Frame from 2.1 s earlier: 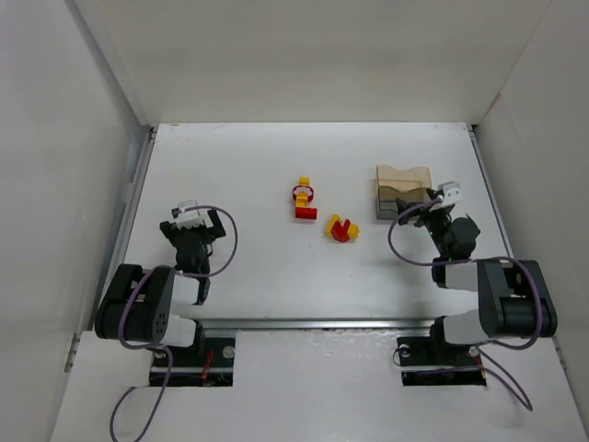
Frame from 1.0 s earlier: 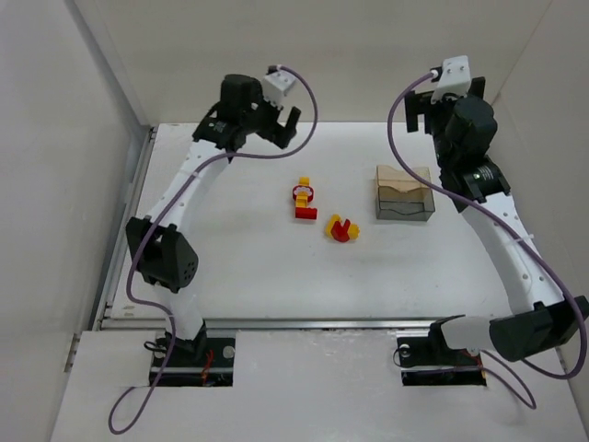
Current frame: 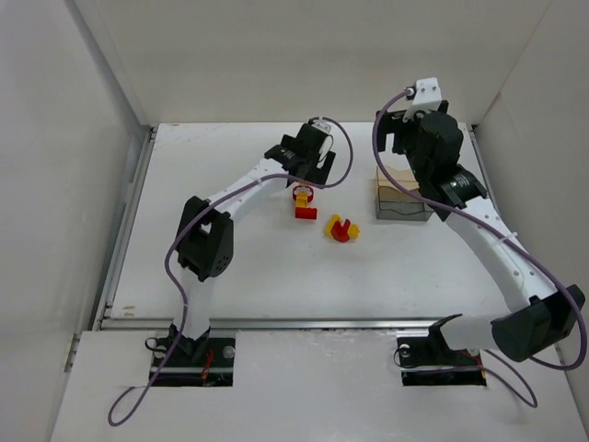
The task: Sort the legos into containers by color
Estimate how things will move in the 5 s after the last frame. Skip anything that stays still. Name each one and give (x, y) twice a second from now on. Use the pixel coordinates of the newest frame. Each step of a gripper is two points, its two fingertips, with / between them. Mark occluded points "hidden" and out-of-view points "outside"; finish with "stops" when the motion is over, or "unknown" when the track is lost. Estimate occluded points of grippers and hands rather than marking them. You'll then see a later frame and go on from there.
yellow brick with black stripes: hidden hidden hidden hidden hidden hidden (331, 164) (336, 169) (333, 165) (345, 152) (396, 138)
red round flower brick: (303, 192) hidden hidden hidden hidden hidden hidden (324, 177) (323, 175) (320, 172) (315, 173)
yellow rounded brick: (302, 201) (302, 201) (302, 201) (303, 200) (305, 193) (309, 182) hidden (308, 180) hidden hidden (303, 189)
long red rectangular brick: (306, 213) (306, 213) (306, 213) (306, 212) (307, 205) (304, 191) (297, 190) (300, 197) (299, 198) (298, 199) (294, 198)
robot's left gripper: (287, 169)/(317, 180) (287, 192)/(315, 202) (292, 195)/(316, 203) (296, 195)/(314, 200) (301, 192)/(318, 200) (315, 157)/(328, 174) (326, 163)/(330, 186) (335, 170)/(332, 193) (333, 170)/(331, 193) (325, 169)/(328, 188) (317, 169)/(324, 187)
robot's right gripper: (380, 124)/(418, 118) (376, 138)/(412, 132) (374, 141)/(410, 135) (372, 141)/(407, 136) (366, 145)/(401, 137) (381, 135)/(415, 128) (358, 164)/(376, 144) (338, 187)/(345, 164) (331, 178)/(333, 167) (341, 161)/(346, 153) (390, 139)/(400, 140)

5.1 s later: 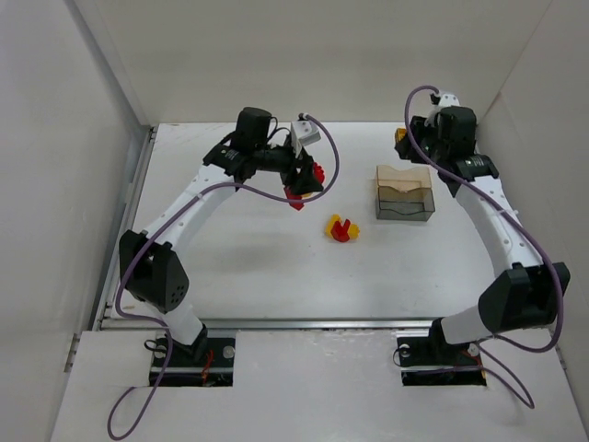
yellow brick with black stripes: (401, 136) hidden (408, 205) (403, 204) stops
red round flower brick: (315, 173) (312, 175) (312, 175) (313, 170) (320, 156) (320, 163) (318, 161) (318, 162) (317, 161) stops
yellow rounded brick: (303, 189) (301, 189) (301, 189) (302, 185) (309, 172) (308, 177) (307, 175) (306, 169) (305, 168) stops
long red rectangular brick: (294, 198) (291, 199) (290, 199) (291, 195) (298, 184) (298, 189) (297, 188) (297, 186) (295, 185) stops
robot's left gripper: (317, 168)/(323, 186) (312, 170)/(320, 187) (311, 169)/(319, 186) (313, 168)/(320, 185) (326, 152)/(328, 172) (328, 159)/(328, 179) (323, 154)/(326, 174) (322, 155)/(327, 175) (320, 155)/(326, 175) stops
robot's right gripper: (396, 146)/(407, 147) (408, 197)/(418, 200) (401, 201)/(418, 207) (386, 170)/(407, 170) (342, 178)/(351, 163) (325, 171)/(329, 156) (324, 158)/(333, 150) (322, 152)/(334, 155) (316, 158)/(328, 162) (313, 161)/(320, 164) (311, 161)/(317, 164)

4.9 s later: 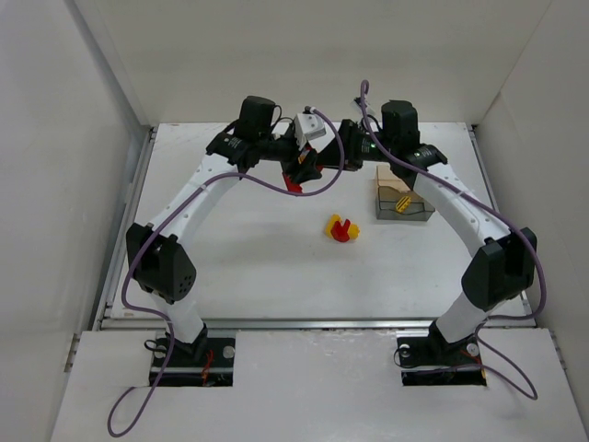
red round flower brick: (314, 160) (313, 161) (314, 164) (314, 159) (315, 154) (316, 154) (317, 154) (319, 154) (322, 155) (340, 144) (363, 141)
yellow rounded brick: (303, 166) (305, 167) (303, 172) (305, 167) (306, 164) (306, 164) (306, 164) (308, 164) (311, 165) (328, 152) (351, 149)
robot's left gripper: (316, 155)/(322, 174) (313, 152)/(323, 183) (305, 152)/(317, 180) (306, 143)/(321, 171) (299, 163)/(312, 186) (304, 169)/(313, 184) (298, 166)/(311, 190) (301, 173)/(309, 188) (305, 174)/(312, 189) (301, 181)/(309, 195) (299, 184)/(307, 197)
robot's right gripper: (311, 161)/(317, 164) (311, 162)/(317, 164) (314, 163)/(320, 165) (315, 155)/(321, 157) (316, 153)/(322, 156) (316, 153)/(322, 156) (316, 153)/(322, 156) (317, 152)/(323, 155) (325, 153)/(331, 156) (338, 146)/(344, 149) (356, 143)/(362, 147)

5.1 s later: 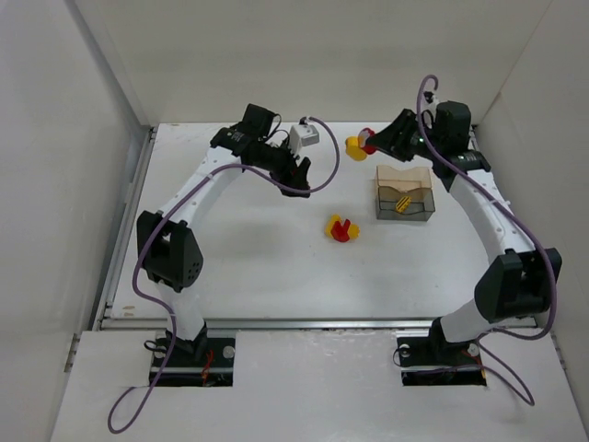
red round flower brick: (367, 141) (407, 136) (413, 145) (410, 150) (410, 150) (409, 150) (408, 149) hidden hidden hidden (399, 164)
yellow rounded brick: (355, 148) (395, 142) (401, 151) (399, 157) (398, 156) (397, 156) (396, 156) hidden hidden hidden hidden
long red rectangular brick: hidden (315, 176) (313, 190) (302, 212) (303, 216) (299, 221) (296, 227) stops
robot's left gripper: (302, 180)/(309, 194) (324, 160)/(329, 178) (315, 187)/(319, 204) (296, 216)/(299, 233) (296, 223)/(300, 238) (291, 213)/(300, 238) (272, 102)/(302, 132) (317, 154)/(332, 187) (322, 159)/(331, 180) (318, 165)/(323, 176) (308, 184)/(313, 194)
robot's right gripper: (368, 140)/(375, 145) (414, 130)/(422, 135) (411, 144)/(420, 148) (408, 151)/(417, 155) (408, 150)/(417, 154) (408, 150)/(417, 154) (406, 150)/(415, 154) (362, 143)/(371, 143) (335, 160)/(342, 158) (342, 153)/(349, 152) (393, 157)/(400, 164)

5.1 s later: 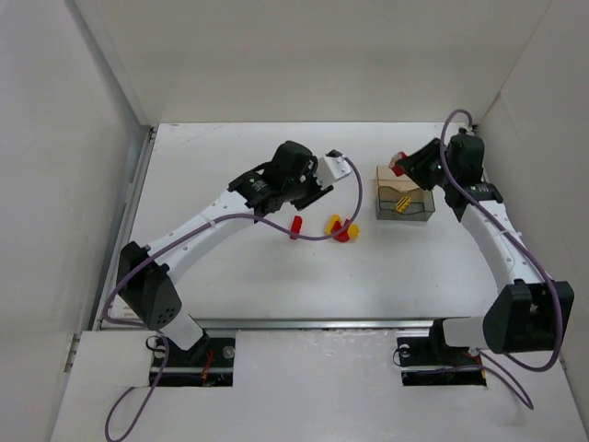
red round flower brick: (399, 164) (407, 168) (402, 178) (400, 184) (399, 186) (399, 186) hidden hidden hidden hidden hidden
yellow rounded brick: hidden hidden hidden hidden (314, 182) (316, 186) (317, 187) (320, 183) (366, 183) (394, 190) (394, 197)
robot's left gripper: (307, 184)/(313, 194) (301, 183)/(307, 192) (295, 180)/(301, 189) (296, 181)/(302, 190) (310, 180)/(313, 190) (318, 182)/(318, 193) (319, 183)/(318, 194) (318, 178)/(318, 196) (288, 159)/(301, 191) (279, 175)/(295, 202) (279, 192)/(299, 213)
robot's right gripper: (397, 161)/(403, 169) (409, 163)/(412, 173) (404, 167)/(409, 182) (391, 146)/(404, 160) (336, 192)/(348, 166) (322, 200)/(329, 172) (319, 193)/(324, 173) (319, 191)/(322, 180) (379, 172)/(387, 163) (402, 193)/(409, 185) (398, 199)/(403, 190)

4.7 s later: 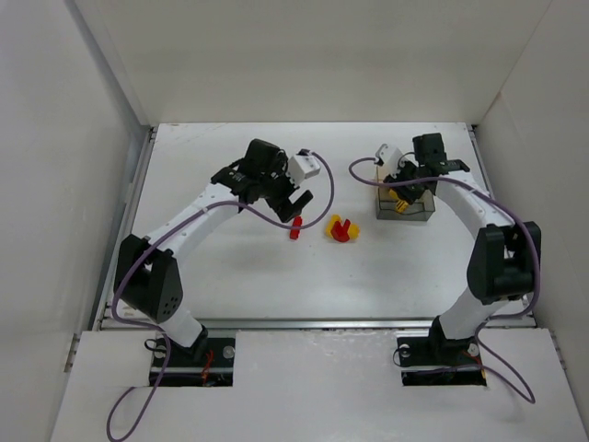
long red rectangular brick: (295, 227) (295, 227) (295, 227) hidden hidden (318, 168) (325, 173) (328, 179) stops
robot's left gripper: (284, 187)/(300, 212) (281, 199)/(301, 219) (286, 204)/(306, 222) (282, 223)/(298, 236) (291, 227)/(296, 231) (308, 177)/(310, 183) (320, 179)/(322, 186) (324, 186)/(325, 193) stops
robot's right gripper: (400, 197)/(406, 188) (397, 199)/(404, 188) (396, 189)/(407, 174) (390, 163)/(406, 147) (387, 163)/(404, 148) (359, 179)/(368, 161) (334, 191)/(336, 172) (324, 187)/(326, 169) (324, 185)/(325, 173) (329, 193)/(333, 170) (331, 183)/(331, 178)

